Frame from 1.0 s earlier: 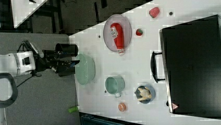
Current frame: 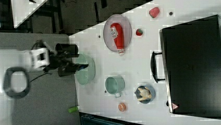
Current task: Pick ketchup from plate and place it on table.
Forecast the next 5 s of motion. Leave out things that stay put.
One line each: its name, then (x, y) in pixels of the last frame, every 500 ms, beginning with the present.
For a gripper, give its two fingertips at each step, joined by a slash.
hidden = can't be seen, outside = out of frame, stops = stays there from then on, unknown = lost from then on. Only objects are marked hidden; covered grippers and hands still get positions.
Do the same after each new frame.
red ketchup bottle: (118, 37) (118, 37) (118, 37) (118, 37) (118, 37) (118, 38) (118, 38) (112, 43) (102, 51) (98, 59) (114, 69)
black robot gripper: (89, 65)/(87, 66) (104, 60)/(102, 60) (118, 54)/(115, 53) (122, 48)/(119, 47) (127, 41)/(123, 40) (126, 39)/(123, 38) (125, 37)/(123, 36) (119, 41)/(117, 41) (110, 49)/(109, 49) (106, 58)/(105, 58) (122, 69)/(120, 68)

